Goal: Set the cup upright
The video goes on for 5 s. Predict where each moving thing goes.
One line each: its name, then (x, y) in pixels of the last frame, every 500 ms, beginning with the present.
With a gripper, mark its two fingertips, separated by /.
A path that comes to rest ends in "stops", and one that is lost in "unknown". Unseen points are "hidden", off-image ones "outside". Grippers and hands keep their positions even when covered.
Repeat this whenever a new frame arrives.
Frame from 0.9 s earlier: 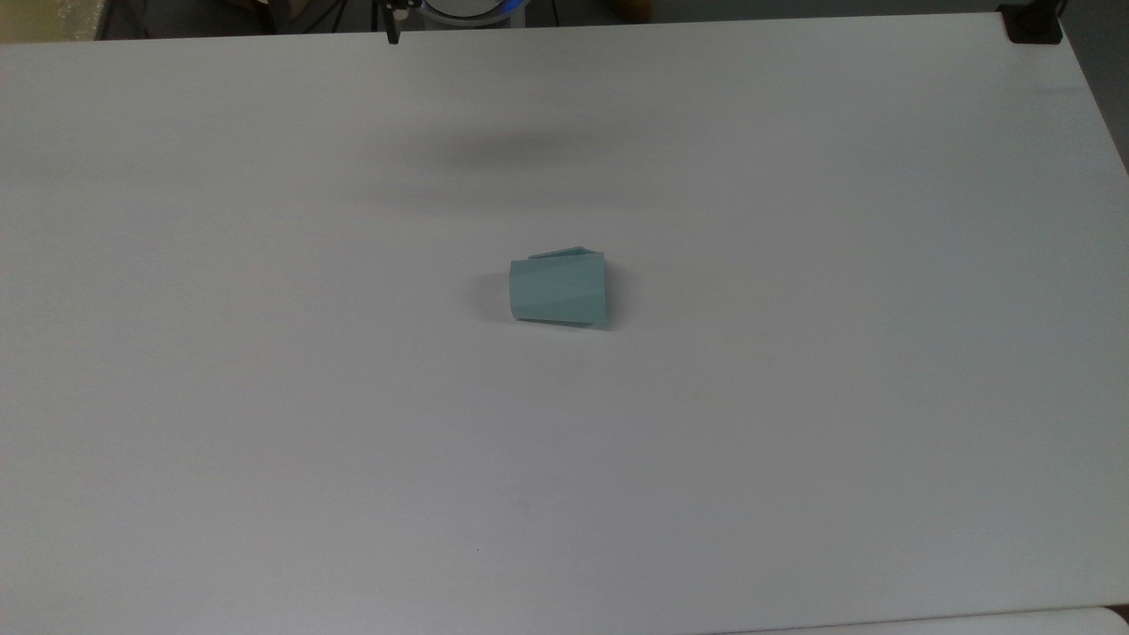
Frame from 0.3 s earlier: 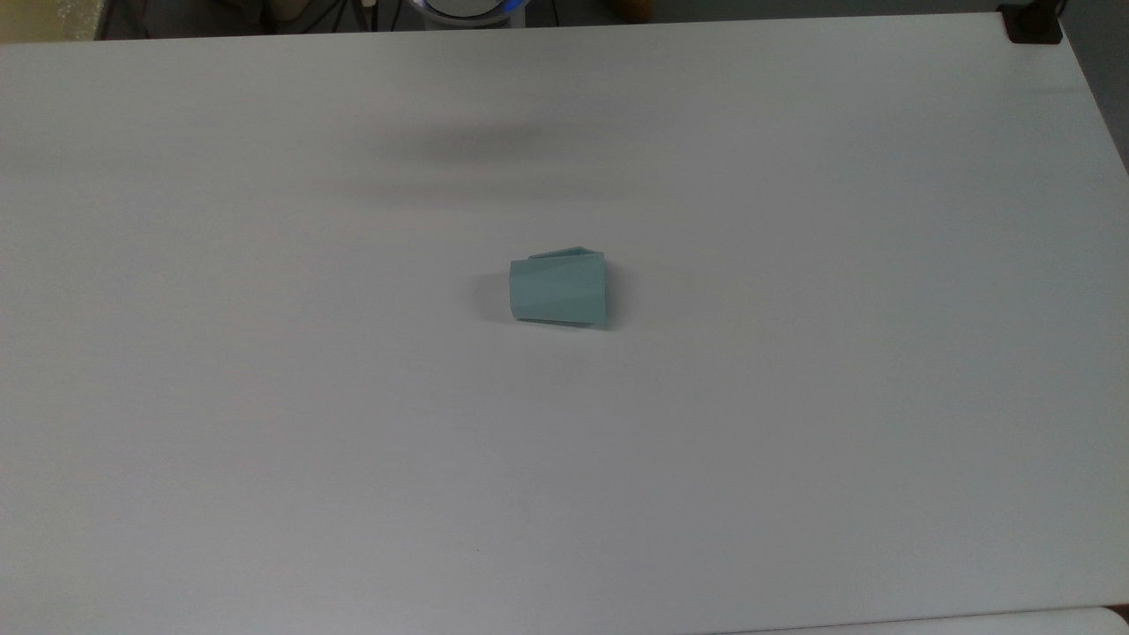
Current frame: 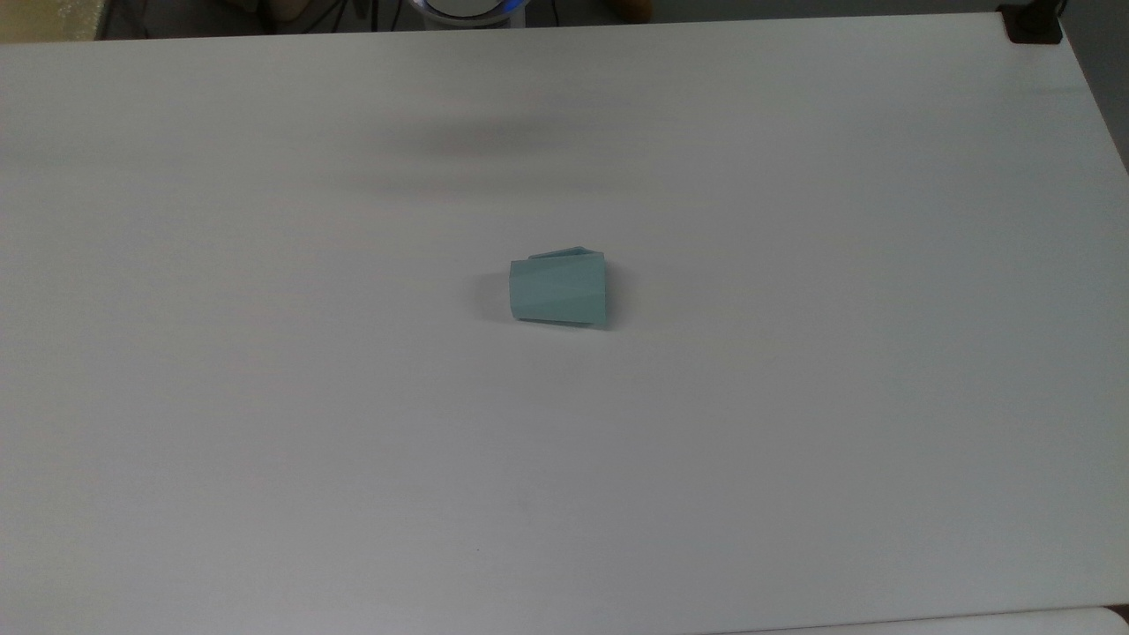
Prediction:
black two-finger gripper: (245, 9)/(362, 16) (256, 13)/(371, 20) (324, 34)/(435, 41) (420, 78)/(530, 82) (493, 135)/(592, 152) (544, 190)/(630, 215) (587, 220)/(659, 247) (606, 231)/(668, 260) (590, 249)/(643, 279) (576, 262)/(621, 291) (561, 270)/(600, 294)

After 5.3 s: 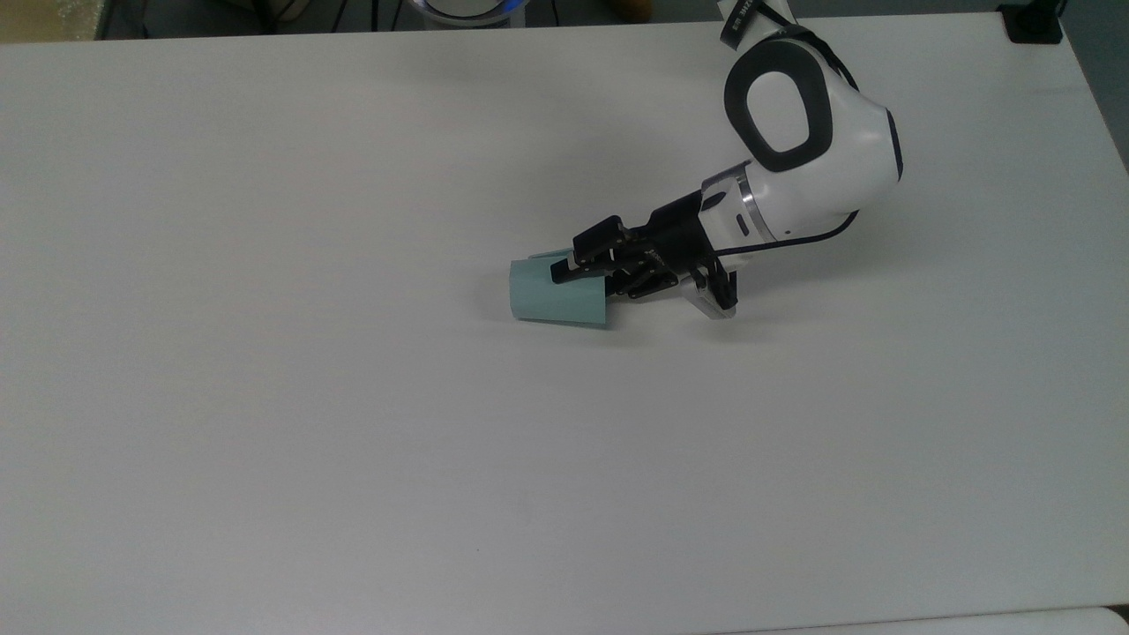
teal faceted cup: (559, 288) (558, 292) (559, 293) (587, 273) (582, 260) (527, 250) (460, 240) (452, 251) (456, 257) stops
black two-finger gripper: (554, 275)/(593, 296) (554, 280)/(566, 287) (554, 279)/(564, 286) (569, 259)/(578, 265) (547, 250)/(556, 254) (491, 244)/(499, 246) (426, 237)/(433, 238) (419, 248)/(426, 248) (423, 254)/(434, 256) (427, 257)/(444, 261) (388, 229)/(463, 244)

